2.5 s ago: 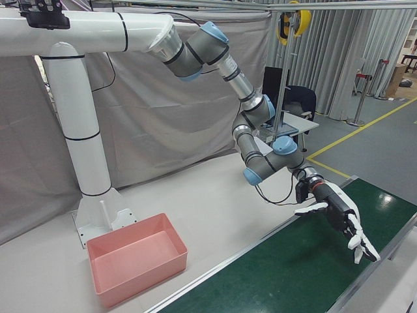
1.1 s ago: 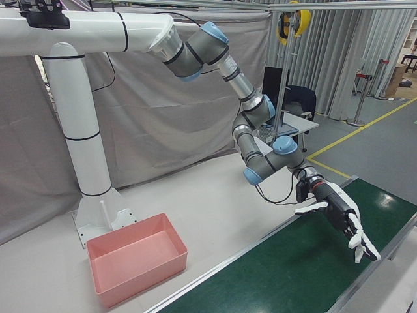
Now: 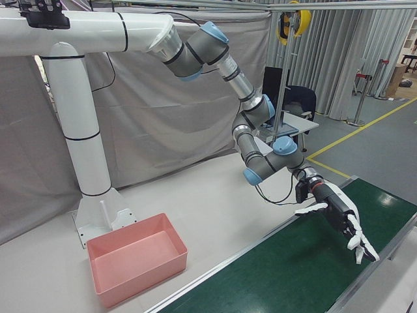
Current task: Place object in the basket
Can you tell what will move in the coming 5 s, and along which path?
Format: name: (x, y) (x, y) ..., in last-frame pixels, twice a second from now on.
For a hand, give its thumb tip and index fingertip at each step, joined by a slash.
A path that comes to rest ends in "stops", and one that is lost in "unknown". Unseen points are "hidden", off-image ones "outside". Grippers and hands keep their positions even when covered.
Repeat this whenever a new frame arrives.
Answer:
red plush toy: hidden hidden hidden hidden hidden hidden (220, 312) (227, 312) (236, 311) (246, 310) (254, 307)
five-fingered robot hand: (295, 213)/(349, 248) (296, 212)/(349, 247) (296, 212)/(351, 248) (296, 212)/(352, 249) (297, 213)/(354, 251) (297, 213)/(356, 258) (297, 213)/(356, 258) (293, 213)/(353, 254) (288, 213)/(348, 250) (281, 218)/(339, 254) (270, 229)/(328, 267)

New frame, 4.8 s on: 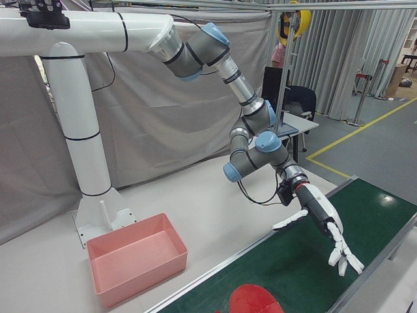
red plush toy: (251, 308) (259, 305) (267, 302) (274, 299) (280, 296) (283, 291) (269, 280) (256, 270) (203, 259) (146, 249) (129, 247)
five-fingered robot hand: (273, 228)/(330, 264) (266, 231)/(324, 273) (261, 236)/(322, 283) (260, 245)/(323, 295) (260, 254)/(323, 305) (257, 260)/(318, 308) (246, 252)/(296, 287) (236, 245)/(274, 266) (190, 235)/(212, 260) (141, 225)/(145, 255) (122, 214)/(118, 250)

